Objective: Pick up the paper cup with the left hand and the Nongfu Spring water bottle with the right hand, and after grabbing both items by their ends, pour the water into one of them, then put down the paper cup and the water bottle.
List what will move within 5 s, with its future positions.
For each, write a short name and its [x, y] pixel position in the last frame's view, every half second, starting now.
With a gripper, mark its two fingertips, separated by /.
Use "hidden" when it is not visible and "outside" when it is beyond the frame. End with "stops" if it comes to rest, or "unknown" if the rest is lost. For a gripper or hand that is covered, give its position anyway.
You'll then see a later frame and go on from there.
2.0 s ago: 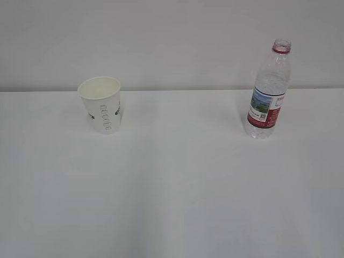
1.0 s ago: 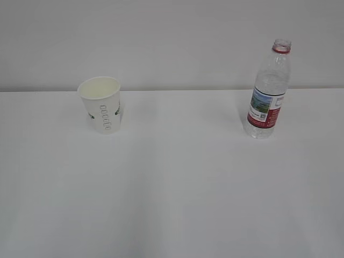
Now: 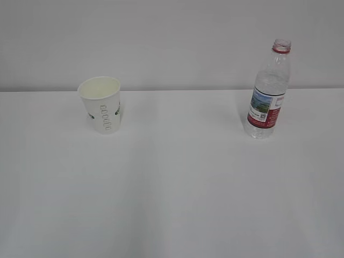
robot's right gripper: outside outside outside outside outside outside outside outside [323, 47]/outside [304, 68]/[339, 62] [290, 101]/[322, 94]

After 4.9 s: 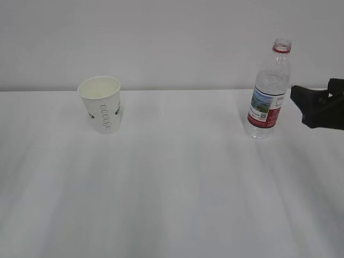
robot's left gripper: outside outside/[21, 160] [11, 170]/[36, 177] [12, 170]/[36, 177] [17, 170]/[41, 179] [16, 164]/[40, 173] [20, 157]/[44, 166] [20, 157]/[44, 166] [21, 152]/[45, 162] stops
robot's right gripper: [292, 94]/[325, 87] [286, 139]/[316, 132] [285, 148]/[316, 138] [284, 156]/[314, 143] [291, 153]/[322, 142] [283, 150]/[314, 140] [275, 135]/[307, 126] [263, 122]/[294, 113] [254, 117]/[283, 109] [247, 106]/[274, 99] [246, 99]/[270, 92]

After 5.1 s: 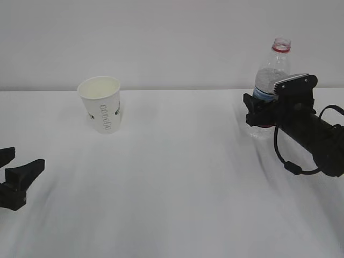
clear water bottle with red label: [270, 91] [267, 90] [268, 76] [273, 68] [287, 66] [302, 71] [304, 73] stops
robot's left gripper: [22, 153]/[46, 162] [22, 153]/[46, 162] [24, 158]/[47, 167] [24, 158]/[47, 167] [26, 158]/[49, 168] [28, 159]/[50, 169] [40, 141]/[66, 155] [52, 124]/[78, 134] [68, 126]/[91, 136] [85, 123]/[107, 133] [90, 117]/[112, 127]
robot's right gripper: [247, 98]/[268, 92] [244, 99]/[262, 92] [247, 81]/[265, 73] [246, 81]/[265, 72] [257, 80]/[277, 69] [267, 90]/[290, 78] stops

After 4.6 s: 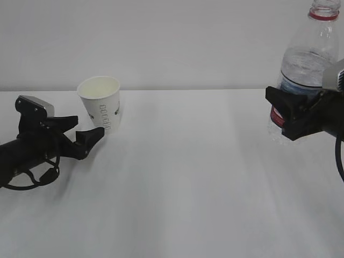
white paper cup: [102, 104] [102, 104] [102, 103] [104, 102] [107, 100] [108, 99] [107, 95] [95, 94] [75, 94] [51, 102] [42, 106]
clear water bottle with red label: [304, 73] [304, 73] [305, 73] [305, 73] [305, 73] [305, 73] [305, 73] [304, 73] [301, 75] [300, 75] [304, 88]
robot's left gripper: [85, 122]/[107, 132] [91, 115]/[112, 124] [95, 112]/[115, 122] [107, 108]/[127, 117] [110, 105]/[130, 115] [112, 107]/[129, 115] [112, 98]/[129, 107] [102, 101]/[120, 109] [83, 99]/[103, 106] [57, 114]/[80, 119] [40, 115]/[65, 121]
robot's right gripper: [268, 91]/[290, 79] [268, 91]/[290, 79] [268, 91]/[290, 79] [268, 91]/[290, 79] [268, 90]/[290, 79] [268, 90]/[290, 79] [268, 90]/[290, 79] [267, 91]/[289, 79] [265, 93]/[287, 80] [264, 93]/[286, 81] [265, 101]/[287, 90]

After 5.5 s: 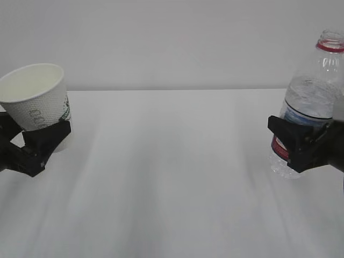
white paper cup: [39, 106] [61, 127] [79, 147] [108, 152] [140, 152] [172, 152] [189, 158] [198, 166] [199, 168] [200, 170] [203, 155]
clear water bottle with red label: [309, 106] [309, 106] [309, 106] [308, 106] [308, 106] [307, 106] [307, 106] [305, 106] [296, 90] [286, 72] [271, 57]
robot's left gripper: [49, 115]/[73, 125] [73, 131]/[91, 148] [88, 149]/[101, 173] [105, 160]/[116, 189] [132, 149]/[142, 182] [175, 154]/[185, 186] [191, 158]/[201, 192] [199, 169]/[210, 204] [202, 178]/[211, 215] [201, 174]/[211, 211] [205, 155]/[217, 189]
robot's right gripper: [270, 120]/[291, 110] [270, 120]/[291, 109] [269, 120]/[291, 110] [269, 120]/[291, 110] [268, 120]/[290, 109] [268, 120]/[290, 109] [268, 120]/[290, 109] [266, 121]/[287, 110] [258, 112]/[278, 98] [250, 92]/[269, 75] [238, 75]/[256, 55]

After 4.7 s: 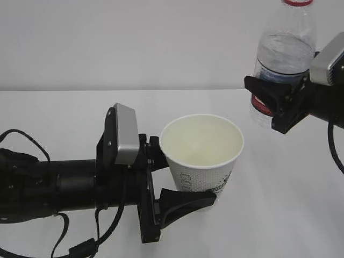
white paper cup: [200, 161] [205, 151] [203, 144] [202, 146] [202, 146] [202, 146] [203, 147] [202, 144] stops
clear water bottle with red label: [282, 60] [262, 56] [258, 52] [258, 51] [258, 51] [257, 53] [256, 54] [256, 56] [255, 59] [254, 56] [253, 61]
robot's left gripper: [202, 165]/[213, 199] [205, 154]/[217, 187] [203, 149]/[216, 180] [202, 151]/[215, 181] [202, 151]/[215, 181] [202, 151]/[215, 181] [202, 150]/[214, 181] [202, 148]/[215, 178] stops
robot's right gripper: [246, 80]/[265, 62] [231, 74]/[248, 51] [232, 72]/[247, 45] [234, 71]/[248, 42] [237, 67]/[251, 38] [239, 66]/[252, 36] [240, 66]/[251, 36] [241, 66]/[251, 36] [241, 65]/[250, 34] [241, 60]/[248, 29] [241, 62]/[246, 32]

